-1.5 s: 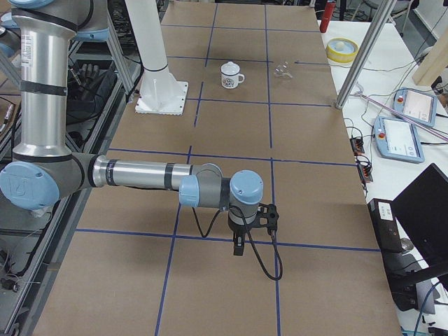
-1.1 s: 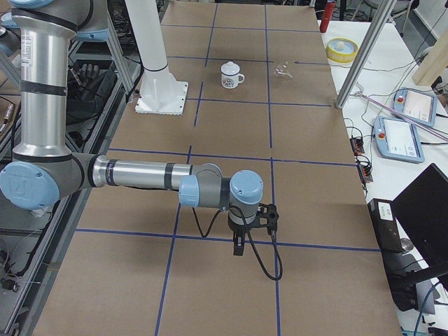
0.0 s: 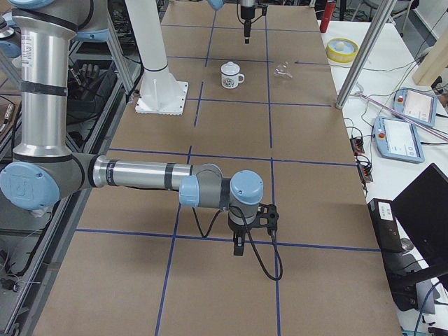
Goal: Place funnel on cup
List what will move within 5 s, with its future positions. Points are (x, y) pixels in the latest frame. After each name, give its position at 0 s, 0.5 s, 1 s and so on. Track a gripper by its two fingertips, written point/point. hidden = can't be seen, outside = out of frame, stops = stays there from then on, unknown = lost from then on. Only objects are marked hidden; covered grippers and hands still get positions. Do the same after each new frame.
white cup lid with knob: (230, 67) (230, 67) (230, 67) (230, 67) (230, 67) (230, 67) (231, 65) (237, 54) (239, 56) (240, 58) (241, 61)
right gripper (far arm): (247, 43)/(247, 37) (241, 54)/(241, 47) (235, 60)/(235, 54) (229, 66)/(229, 60) (229, 66)/(229, 61) (229, 65)/(229, 62) (230, 63)/(230, 60) (235, 52)/(235, 49) (236, 54)/(236, 51) (238, 56)/(238, 54) (241, 58)/(240, 55)

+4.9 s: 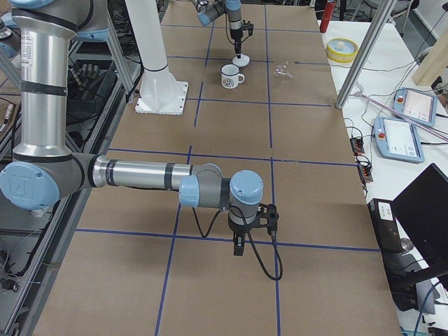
clear funnel: (282, 70) (282, 70) (282, 70) (282, 70) (282, 70) (282, 68) (281, 64) (280, 60) (266, 48) (253, 43) (241, 51)
right gripper (far arm): (239, 58)/(239, 55) (247, 57)/(246, 52) (255, 55)/(253, 50) (264, 59)/(268, 56) (273, 63)/(283, 63) (279, 64)/(289, 64) (281, 61)/(286, 61) (282, 59)/(284, 57) (270, 47)/(271, 45) (257, 43)/(258, 41) (244, 53)/(245, 50)

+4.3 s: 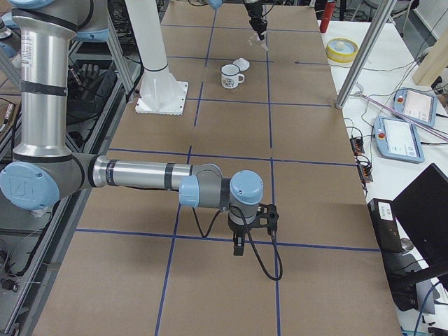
clear funnel: (258, 41) (246, 48) (234, 56) (228, 62) (228, 66) stops
right gripper (far arm): (262, 40)/(263, 38) (249, 49)/(250, 47) (236, 59)/(236, 56) (229, 65)/(229, 62) (228, 68)/(228, 66) (229, 70)/(229, 67) (232, 69)/(232, 63) (247, 49)/(247, 43) (262, 29)/(261, 23) (276, 10)/(275, 5) outside

